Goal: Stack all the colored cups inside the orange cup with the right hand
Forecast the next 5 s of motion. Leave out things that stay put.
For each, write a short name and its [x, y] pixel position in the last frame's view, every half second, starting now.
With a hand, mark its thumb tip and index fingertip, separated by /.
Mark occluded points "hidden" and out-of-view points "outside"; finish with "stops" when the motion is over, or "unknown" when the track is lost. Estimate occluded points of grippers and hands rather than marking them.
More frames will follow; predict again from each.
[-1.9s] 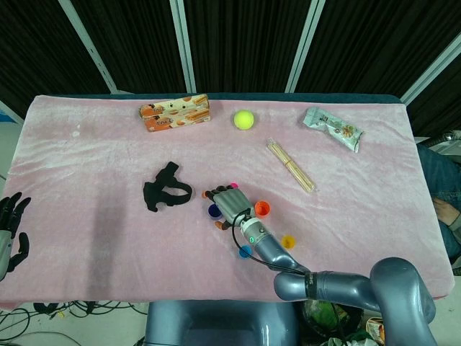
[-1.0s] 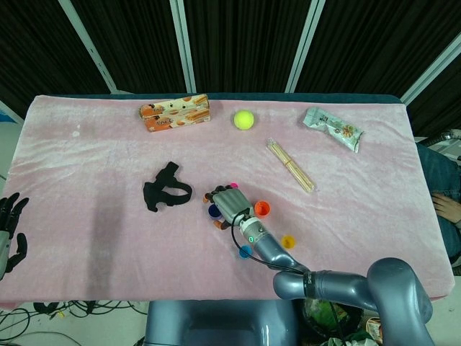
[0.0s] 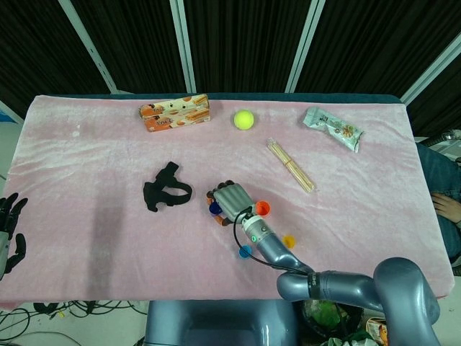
dark blue cup: [215, 208] [242, 206] [260, 203] [264, 206] stops
yellow cup: [287, 242] [287, 242] [287, 242] [287, 242] [287, 242] [287, 242] [287, 242] [284, 239] [275, 222] [268, 208] [267, 206]
right robot hand: [215, 216]/[210, 203] [242, 215]/[236, 201] [257, 212]/[254, 197] [267, 216]/[260, 200] [280, 228]/[269, 196] [288, 244]/[277, 210] [290, 253]/[281, 228] [287, 248]/[281, 230] [278, 229]/[273, 214] [272, 214]/[266, 199] [271, 213]/[265, 197]

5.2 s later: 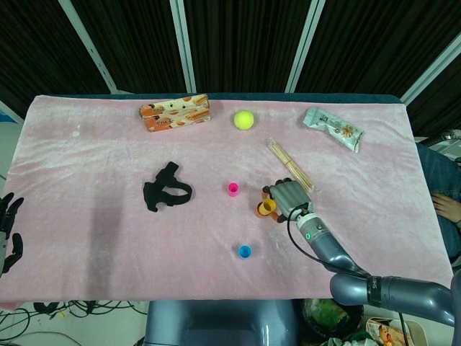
light blue cup: [245, 252] [245, 252] [245, 252] [245, 252] [245, 248] [250, 228] [262, 212] [266, 207] stops
right robot hand: [272, 213]/[265, 198] [261, 229]/[246, 194] [246, 269]/[228, 237] [249, 264]/[235, 239] [245, 256]/[239, 242] [250, 236]/[244, 223] [262, 221]/[256, 206] [268, 215]/[262, 201] [263, 213]/[253, 181] [252, 200]/[242, 169] [236, 198]/[229, 173]

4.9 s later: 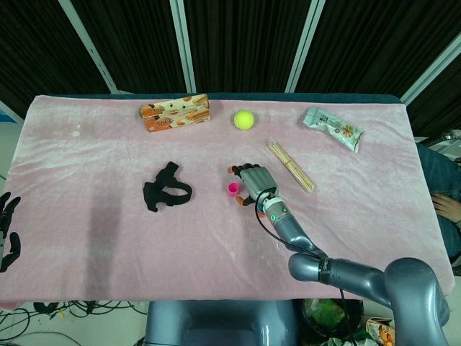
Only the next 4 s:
pink cup: [233, 189] [233, 189] [232, 191] [241, 185] [265, 200] [271, 206] [268, 206] [266, 208] [266, 210]
right robot hand: [237, 197]/[229, 171] [233, 198]/[227, 180] [231, 197]/[228, 185] [240, 192]/[236, 180] [265, 207]/[261, 194] [271, 213]/[266, 199] [268, 213]/[263, 199] [267, 216]/[259, 191] [271, 219]/[257, 180]

